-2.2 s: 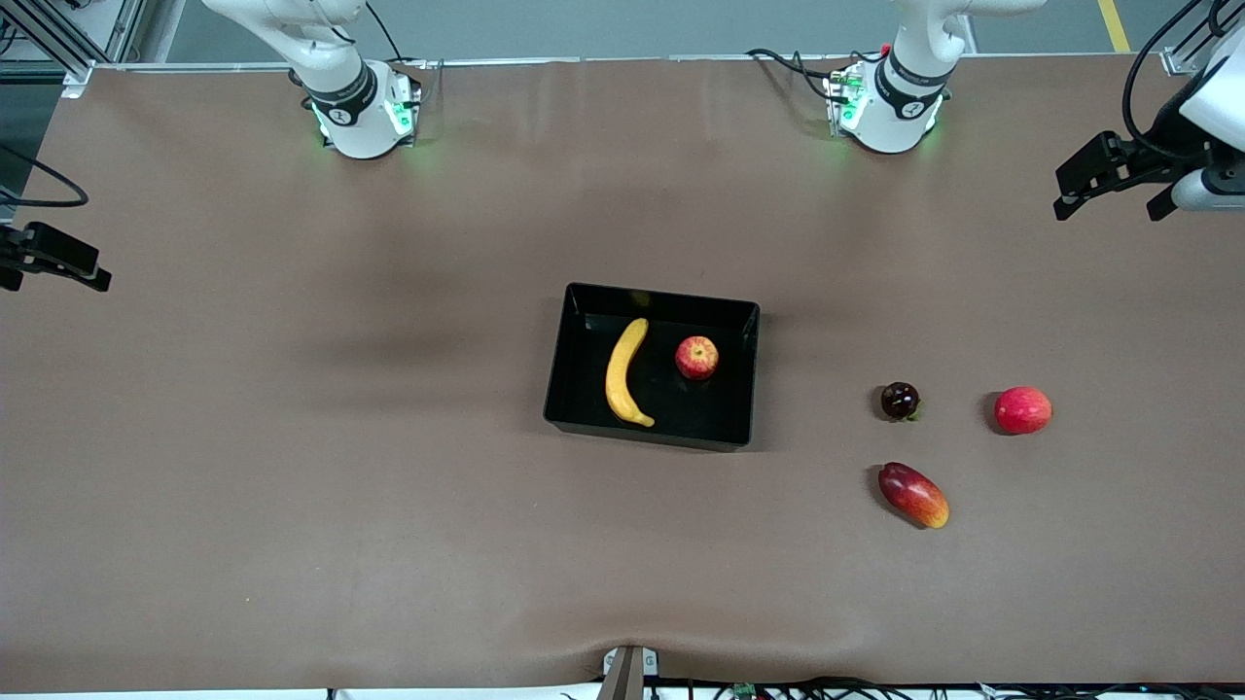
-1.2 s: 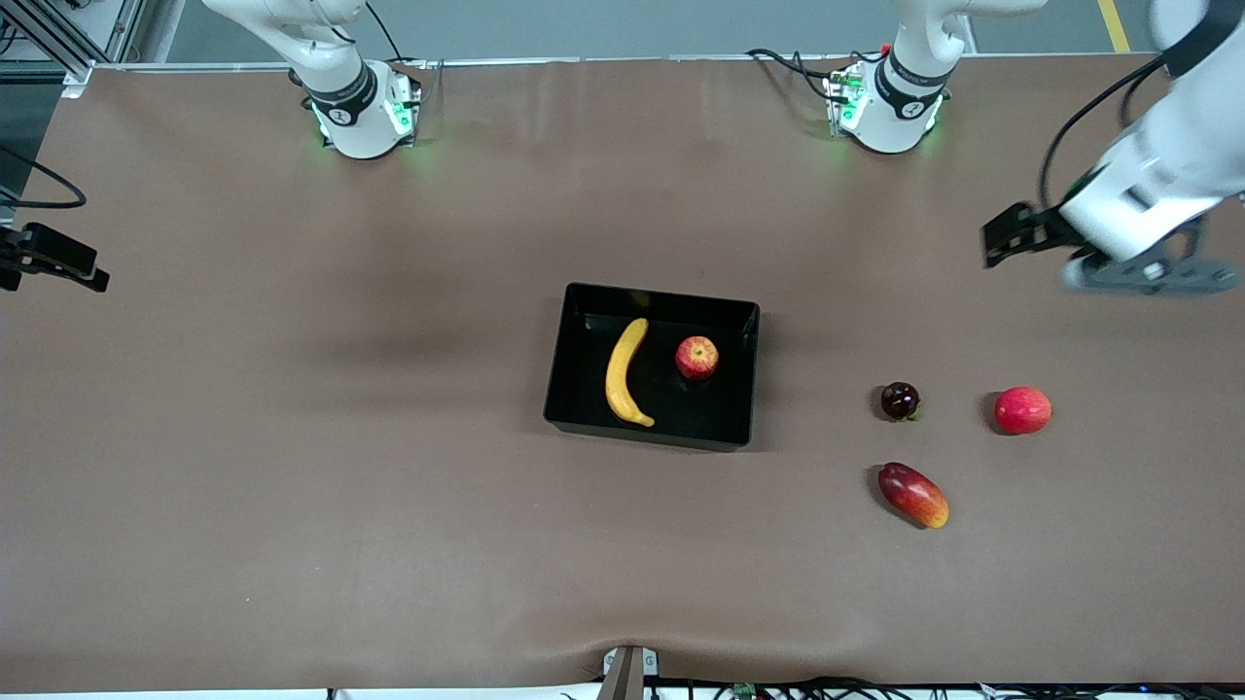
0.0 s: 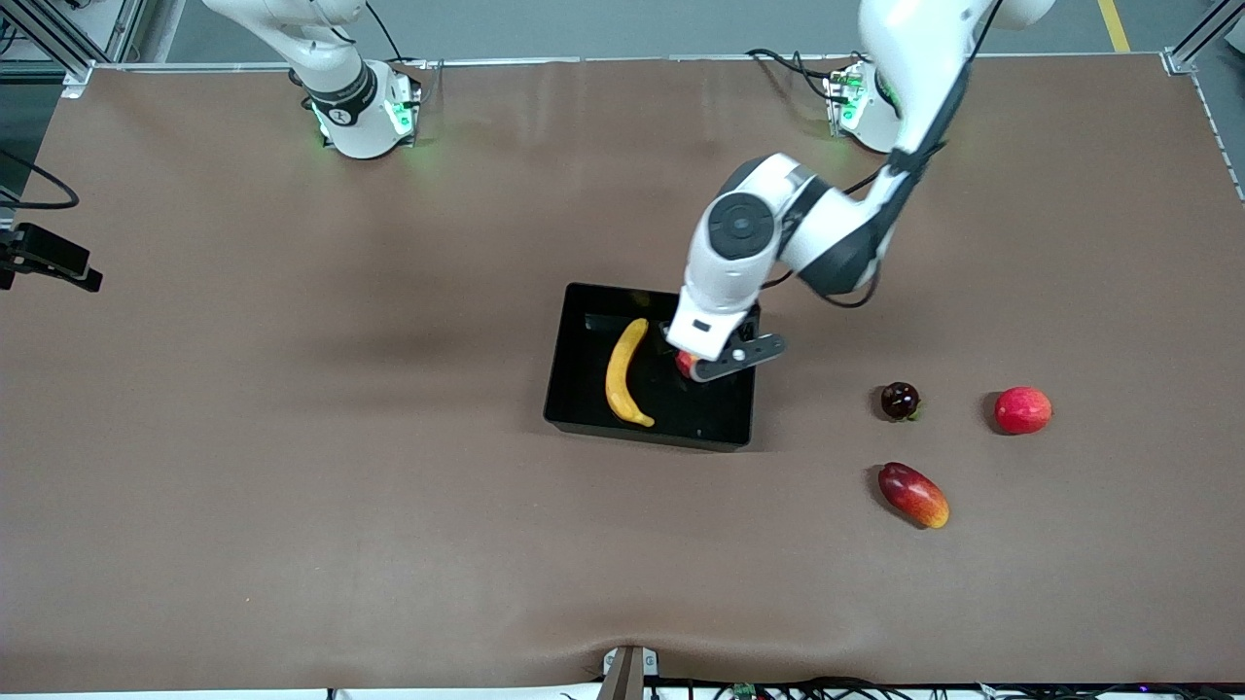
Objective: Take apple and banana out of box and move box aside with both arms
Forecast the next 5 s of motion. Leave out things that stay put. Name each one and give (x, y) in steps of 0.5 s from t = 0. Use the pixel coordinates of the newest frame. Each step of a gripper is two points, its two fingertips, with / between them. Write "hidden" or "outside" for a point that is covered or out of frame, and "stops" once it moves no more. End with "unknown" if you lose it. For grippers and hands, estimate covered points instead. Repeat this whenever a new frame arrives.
red-yellow apple: (696, 356) (696, 356) hidden hidden hidden (906, 408) (990, 445) (1025, 477) (1014, 491) stops
robot's left gripper: (675, 349)/(728, 331) (672, 362)/(721, 344) (674, 364)/(712, 351) (683, 363)/(721, 348) (749, 359)/(796, 344) (893, 403)/(943, 395) (969, 445)/(1016, 444) (1000, 477)/(1045, 481) (993, 490)/(1036, 495) (993, 493)/(1042, 500) (1002, 490)/(1065, 503)

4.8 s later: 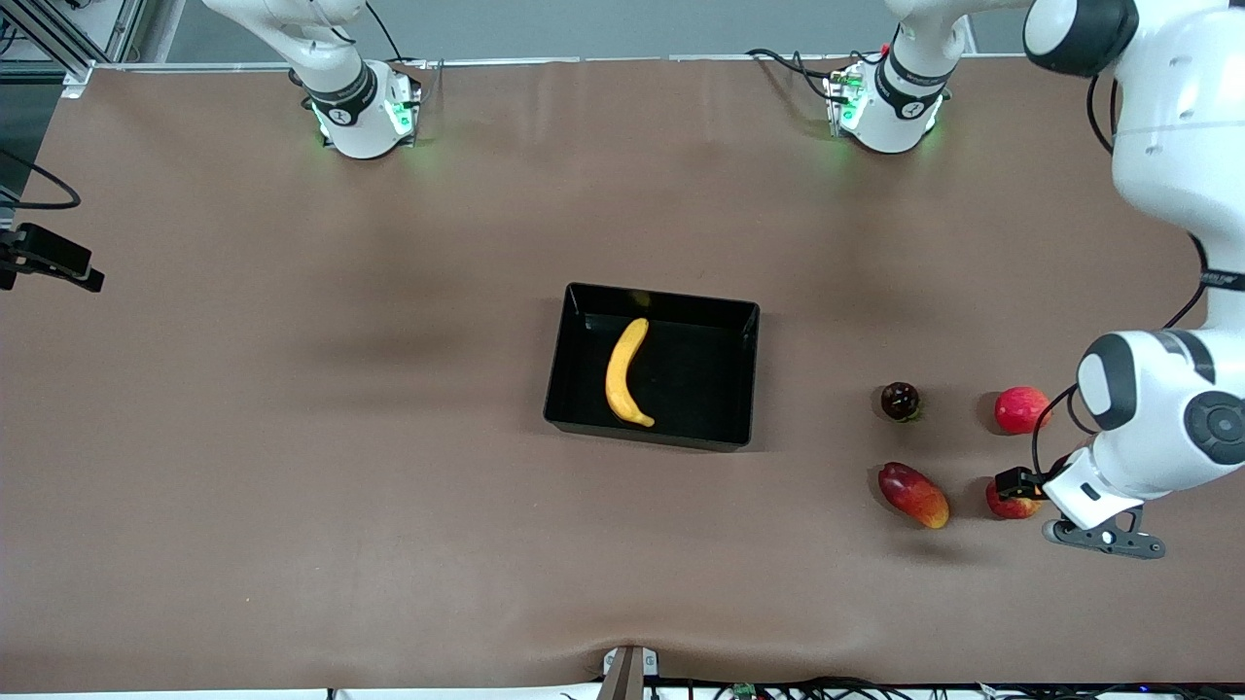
yellow banana: (626, 373) (626, 373) (626, 373) (626, 373) (626, 373) (626, 373) (626, 373) (626, 373) (627, 374) (633, 381) (647, 391)
robot's left gripper: (1004, 497)/(1066, 508) (951, 457)/(1016, 470) (782, 396)/(846, 405) (626, 335)/(683, 343) (591, 332)/(643, 345) (589, 348)/(639, 361) (596, 356)/(645, 366) (597, 358)/(646, 365) (601, 363)/(634, 368) (608, 376)/(628, 378) (619, 385)/(640, 387)
robot's right gripper: (15, 282)/(97, 283) (17, 282)/(99, 284) (20, 284)/(101, 286) (22, 285)/(103, 287) (25, 288)/(106, 289) (27, 288)/(107, 290) (34, 293)/(112, 294) (57, 305)/(132, 306) (80, 312)/(152, 312) (116, 333)/(187, 330) (196, 361)/(255, 357)

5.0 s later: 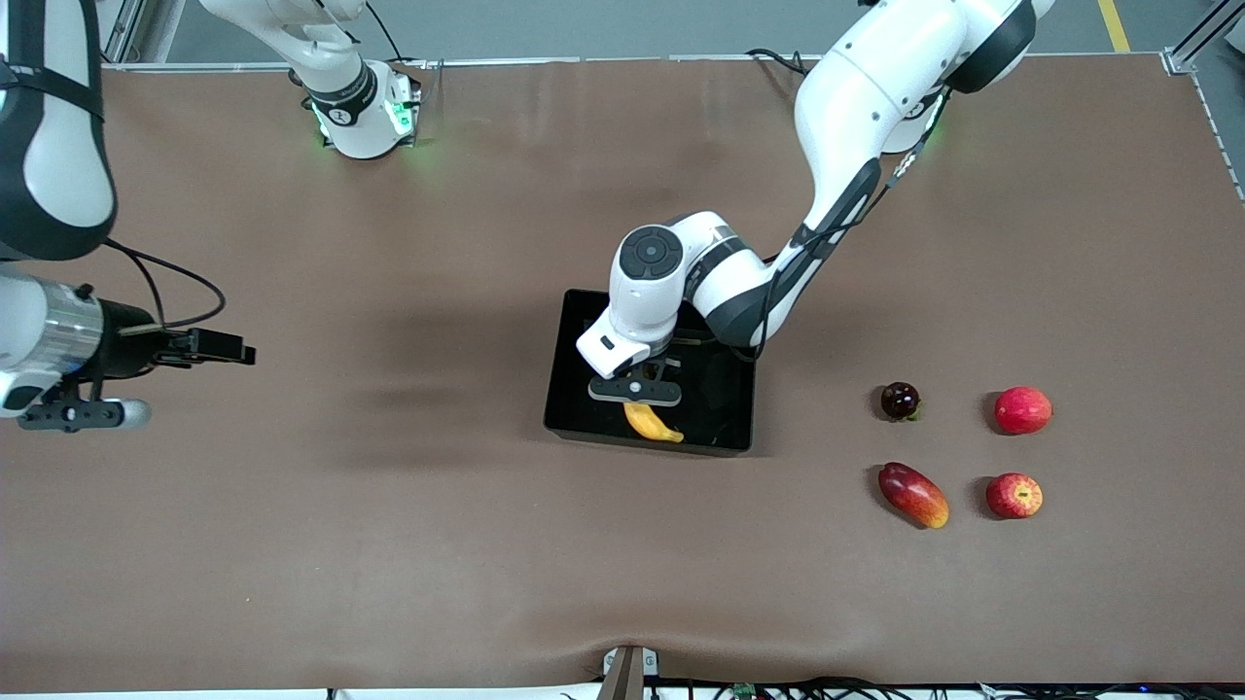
yellow banana: (646, 391) (685, 391) (837, 410) (964, 428) (958, 442) (962, 443) (955, 441) stops
black box: (652, 371) (652, 371) (652, 371) (652, 371) (651, 372) (641, 377) (593, 392) (455, 379) (339, 377) (288, 385) (280, 391)
robot's left gripper: (619, 385)/(640, 387) (651, 379)/(674, 378) (817, 406)/(842, 406) (937, 417)/(960, 424) (932, 419)/(952, 429) (941, 423)/(961, 432) (936, 423)/(954, 433) (933, 420)/(951, 430) (927, 415)/(969, 440) (950, 415)/(1005, 448) (970, 398)/(1038, 433)
robot's right gripper: (194, 360)/(253, 357) (318, 371)/(377, 370) (460, 369)/(518, 372) (513, 370)/(567, 374) (535, 371)/(561, 373) (550, 375)/(553, 375) (499, 378)/(502, 379) (351, 374)/(354, 375) (229, 378)/(232, 379) (187, 390)/(190, 390) (187, 397)/(190, 398)

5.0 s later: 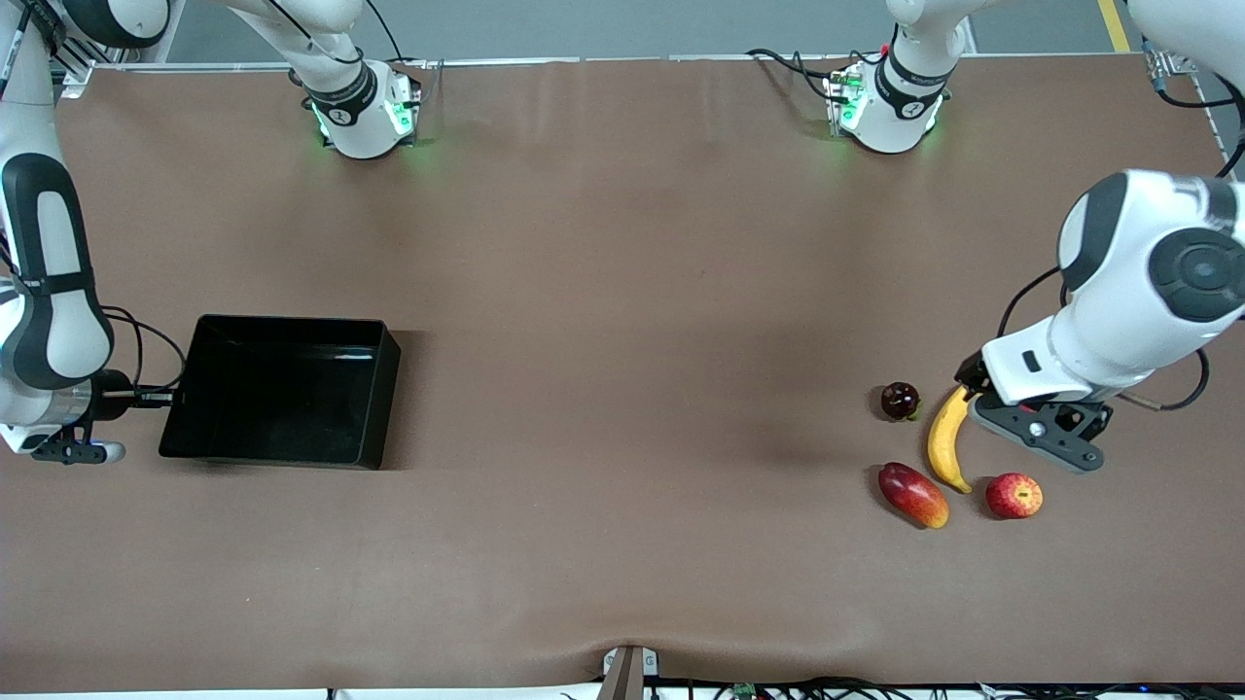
robot's left gripper: (970, 399)/(1038, 435) (971, 353)/(1050, 371) (974, 317)/(1056, 317) (1005, 312)/(1089, 307) (1003, 257)/(1088, 249) (997, 219)/(1081, 211) (1003, 217)/(1087, 209) (1027, 220)/(1111, 212) (1043, 221)/(1122, 212) (1039, 218)/(1119, 211) (1045, 214)/(1129, 207)
robot's right gripper: (187, 398)/(190, 398) (168, 404)/(193, 404) (60, 425)/(120, 419) outside/(46, 434) outside/(72, 309) (40, 223)/(122, 218) (76, 207)/(155, 209) (56, 223)/(137, 225) stops

